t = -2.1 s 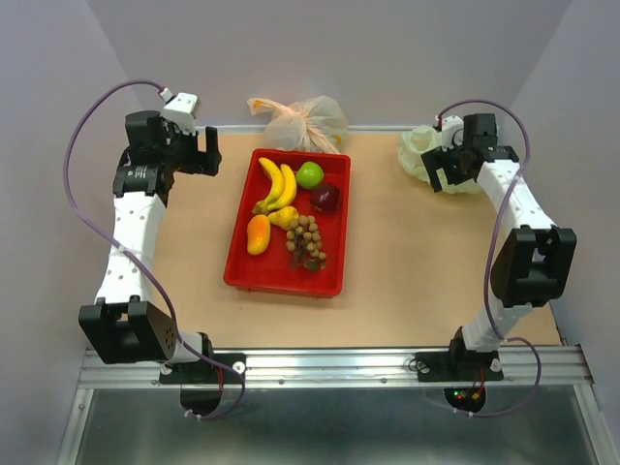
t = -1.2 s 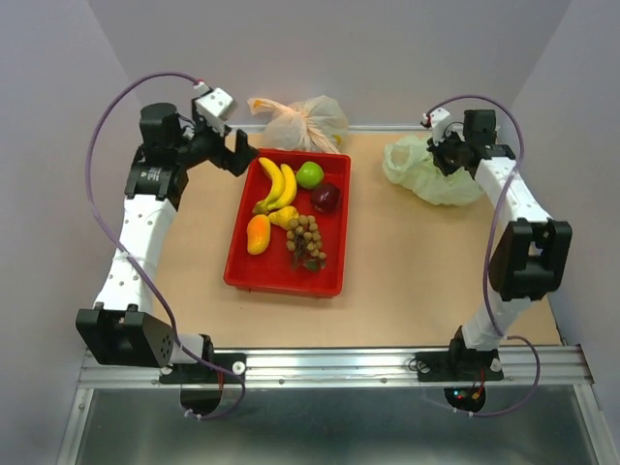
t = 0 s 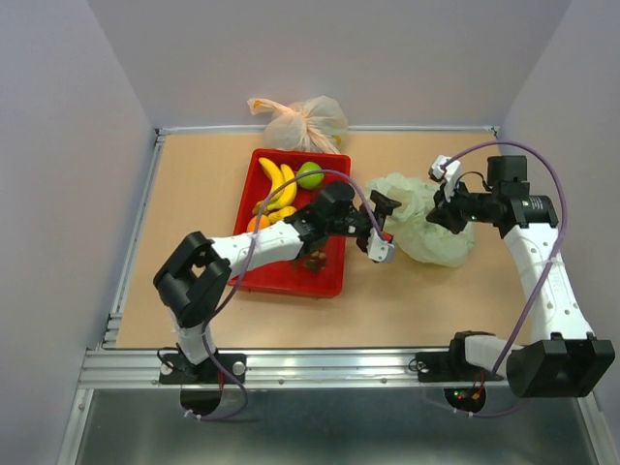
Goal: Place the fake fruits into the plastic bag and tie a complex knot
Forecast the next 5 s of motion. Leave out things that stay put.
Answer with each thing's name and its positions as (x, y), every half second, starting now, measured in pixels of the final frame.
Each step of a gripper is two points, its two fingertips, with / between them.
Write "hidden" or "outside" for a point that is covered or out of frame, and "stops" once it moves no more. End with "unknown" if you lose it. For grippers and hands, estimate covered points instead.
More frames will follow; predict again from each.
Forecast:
light green plastic bag: (423, 221) (429, 227) (392, 199) (404, 204) (398, 215) (393, 221) (388, 220) (383, 221) (378, 217) (387, 219) (387, 221)
robot's left gripper: (400, 203)/(391, 235) (380, 177)/(380, 177) (347, 140)/(347, 140) (362, 158)/(362, 158) (369, 158)/(369, 158) (374, 159)/(374, 159) (373, 156)/(373, 156) (372, 153)/(372, 153) (351, 127)/(362, 138) (261, 145)/(281, 154) (277, 224)/(296, 236)
robot's right gripper: (427, 217)/(427, 217) (443, 261)/(443, 261) (455, 271)/(455, 271) (432, 232)/(452, 202) (411, 225)/(435, 206) (392, 218)/(421, 203) (383, 214)/(414, 206) (401, 212)/(407, 211) (401, 210)/(401, 210) (414, 215)/(414, 215) (416, 214)/(416, 214)

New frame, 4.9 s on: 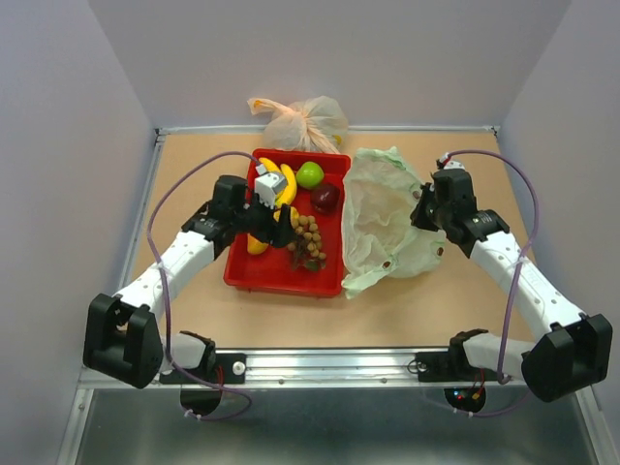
light green plastic bag: (387, 221) (387, 221) (386, 222) (380, 217) (384, 217) (387, 231) (387, 234) (387, 235) (384, 231) (382, 226) (384, 223)
brown longan bunch: (306, 242) (308, 244) (311, 245) (333, 182) (390, 200) (378, 228) (377, 232) (377, 234) (380, 239) (390, 241) (392, 242)
robot's left gripper: (278, 225)/(296, 236) (288, 243)/(302, 247) (300, 243)/(300, 243) (315, 182)/(315, 182) (373, 197)/(373, 197) (355, 187)/(374, 203) (321, 212)/(340, 221) (336, 225)/(346, 230) (353, 207)/(353, 207) (343, 203)/(344, 204) (309, 168)/(325, 178)
robot's right gripper: (416, 214)/(416, 214) (415, 215)/(415, 215) (412, 221)/(412, 221) (401, 225)/(401, 225) (402, 230)/(402, 230) (404, 234)/(404, 234) (404, 237)/(404, 237) (404, 240)/(404, 240) (410, 238)/(410, 238) stops

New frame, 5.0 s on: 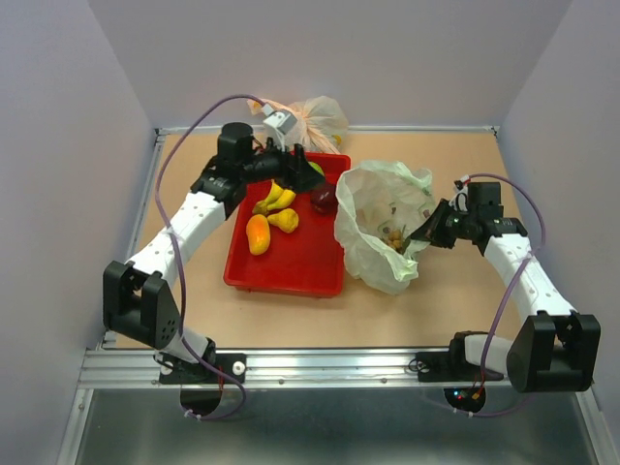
orange-yellow mango: (258, 234) (258, 234) (259, 233) (276, 211) (321, 150) hidden hidden hidden hidden hidden hidden
yellow pear: (285, 220) (285, 220) (285, 219) (285, 215) (284, 217) (284, 217) (284, 217) (284, 216) (294, 206) (334, 171) (356, 172)
robot's left gripper: (308, 168)/(324, 178) (254, 206)/(276, 217) (250, 238)/(276, 240) (254, 232)/(277, 233) (334, 159)/(352, 179) (382, 192)/(395, 223) (292, 161)/(322, 175) (277, 210)/(307, 213) (277, 213)/(299, 213) (309, 167)/(331, 173) (378, 180)/(394, 206)

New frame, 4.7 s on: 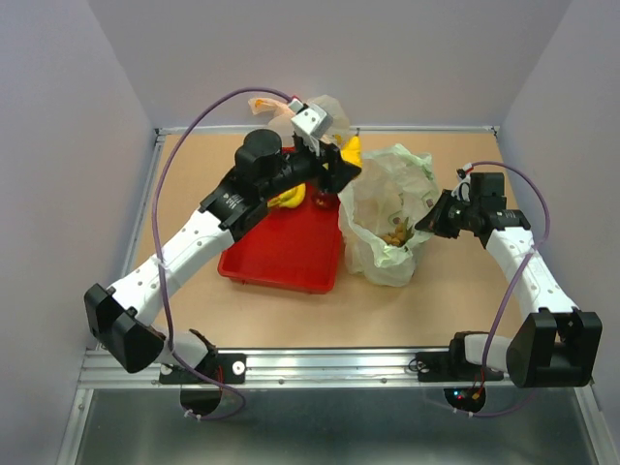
yellow pear: (350, 156) (361, 184) (372, 212) (378, 225) (378, 225) (378, 225) hidden hidden (377, 220) (373, 224) (373, 224)
pair of yellow bananas: (285, 185) (286, 185) (287, 184) (290, 182) (295, 176) (320, 174) (385, 199) (389, 197) (392, 197) (387, 208) (387, 208)
dark red apple: (325, 193) (325, 193) (325, 193) (325, 195) (324, 202) (323, 207) hidden hidden (323, 207) stops
robot's left gripper: (343, 153)/(362, 169) (374, 182)/(391, 210) (290, 162)/(312, 185) (279, 196)/(297, 218) (292, 191)/(296, 196) (295, 158)/(298, 166) (353, 212)/(351, 220) (373, 205)/(373, 209) (384, 193)/(393, 210) (298, 150)/(321, 167) (291, 195)/(318, 190)

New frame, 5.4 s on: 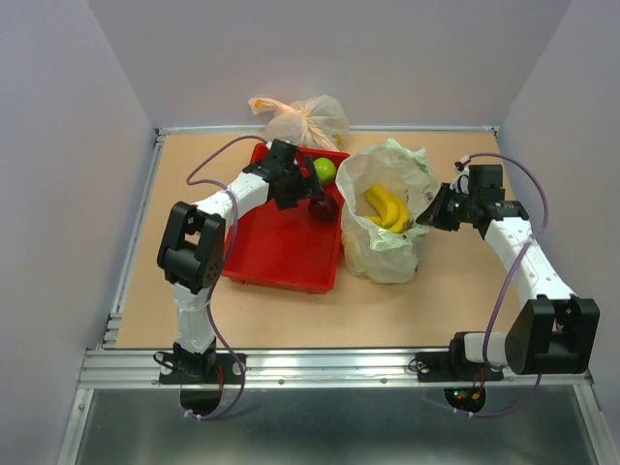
dark red apple: (323, 207) (325, 205) (313, 185) (361, 160) hidden hidden hidden hidden hidden hidden hidden
green apple: (323, 171) (323, 171) (323, 171) hidden hidden (323, 171) (323, 171) (323, 171) (325, 171) hidden (375, 156)
robot's left gripper: (298, 205)/(324, 194) (314, 215)/(337, 204) (303, 191)/(327, 184) (357, 150)/(375, 172) (367, 168)/(389, 191) (295, 125)/(323, 125) (299, 171)/(325, 163) (308, 171)/(334, 164) (311, 174)/(335, 169) (308, 117)/(334, 127) (380, 160)/(396, 187)

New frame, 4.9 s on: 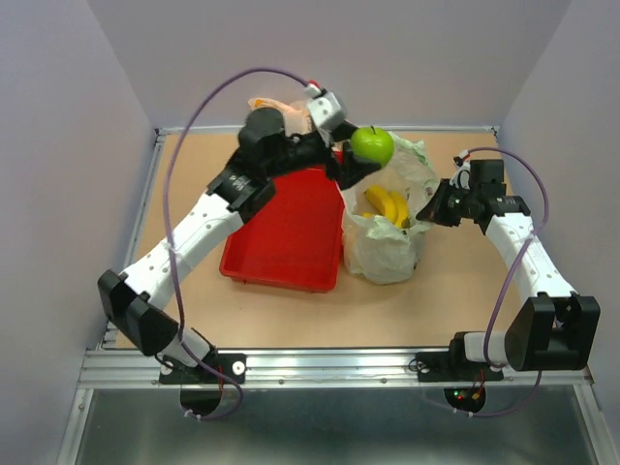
light green plastic bag: (387, 209) (387, 209) (386, 209) (383, 214) (380, 213) (378, 215) (383, 217) (382, 215) (382, 214) (381, 216) (380, 220)
red plastic tray: (289, 218) (289, 218) (289, 218) (289, 218) (289, 218) (289, 218) (289, 218) (289, 218) (289, 218) (264, 209) (222, 194)
green apple: (371, 146) (387, 185) (388, 172) (387, 194) (394, 215) (398, 222) (366, 210) (362, 213) (361, 214) hidden hidden
robot's left gripper: (362, 131)/(379, 162) (377, 173)/(396, 197) (380, 157)/(398, 186) (379, 181)/(393, 210) (391, 199)/(398, 231) (398, 204)/(405, 235) (411, 178)/(421, 214) (320, 139)/(342, 157) (236, 190)/(258, 196) (235, 196)/(239, 197) (167, 194)/(172, 195)
robot's right gripper: (417, 216)/(417, 216) (417, 216)/(417, 216) (414, 217)/(414, 217) (408, 215)/(408, 215) (406, 215)/(406, 215) (404, 213)/(404, 213) (406, 218)/(406, 218) stops

